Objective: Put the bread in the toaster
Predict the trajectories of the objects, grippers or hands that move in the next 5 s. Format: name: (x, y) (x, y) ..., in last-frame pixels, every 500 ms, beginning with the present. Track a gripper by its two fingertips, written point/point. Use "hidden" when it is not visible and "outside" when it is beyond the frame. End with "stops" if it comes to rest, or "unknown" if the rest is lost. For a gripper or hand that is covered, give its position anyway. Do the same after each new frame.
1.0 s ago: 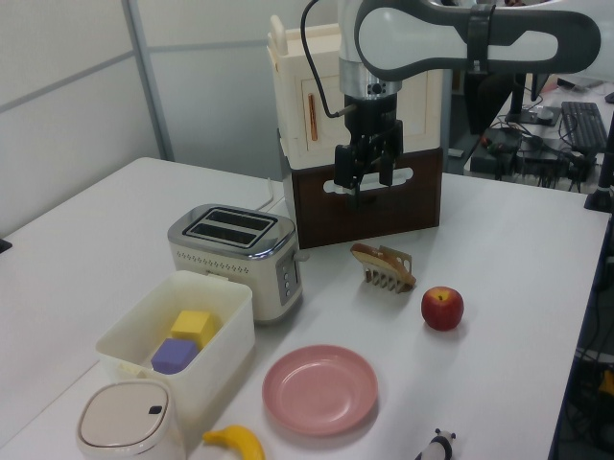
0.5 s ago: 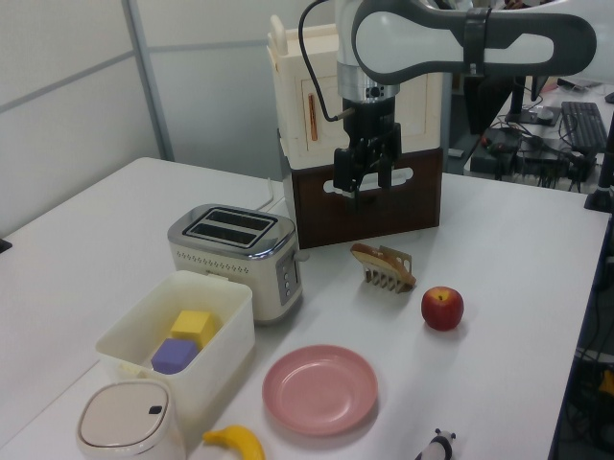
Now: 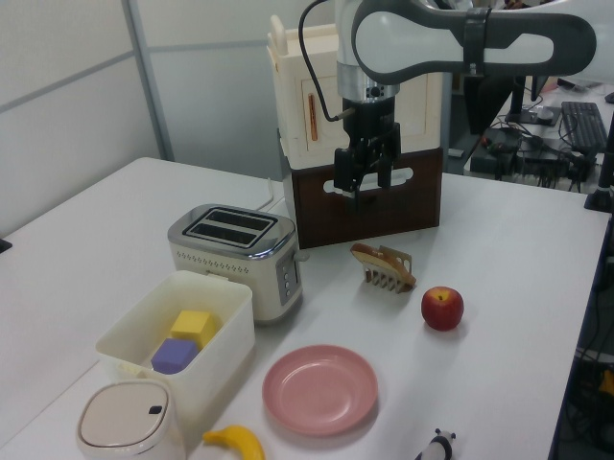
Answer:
slice of bread: (383, 267) (383, 267) (383, 267) (383, 267) (383, 267) (382, 264) (367, 217) (319, 173) (264, 168) (233, 198) (231, 205)
gripper: (383, 187)/(354, 208) (392, 180)/(365, 201) (386, 199)/(361, 222) (380, 220)/(360, 246) (383, 232)/(368, 258) (377, 243)/(374, 249) (366, 201)/(364, 204) (329, 150)/(327, 153) (269, 141)/(267, 142) (242, 187)/(239, 189) (239, 192)/(231, 197)

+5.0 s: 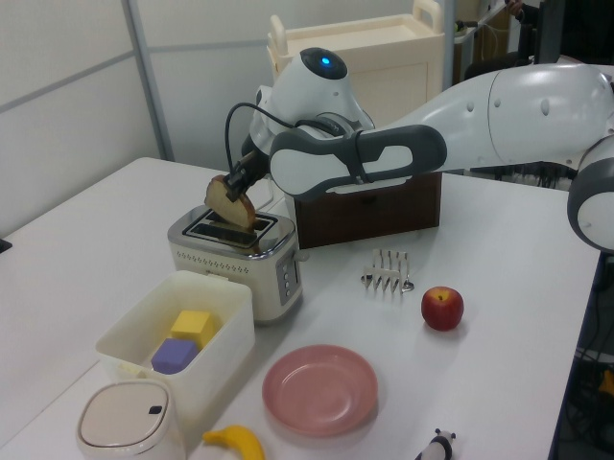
slice of bread: (230, 204) (237, 216) (237, 216) (237, 216) (239, 213) (246, 204) (252, 206) (246, 211) (238, 221) stops
gripper: (238, 193)/(231, 197) (262, 175)/(232, 193) (264, 168)/(231, 184) (268, 188)/(239, 209) (257, 215)/(251, 221) (266, 203)/(263, 207) (275, 209)/(272, 212) (273, 197)/(254, 207) (275, 190)/(240, 203) (303, 205)/(268, 219) (355, 204)/(319, 223)

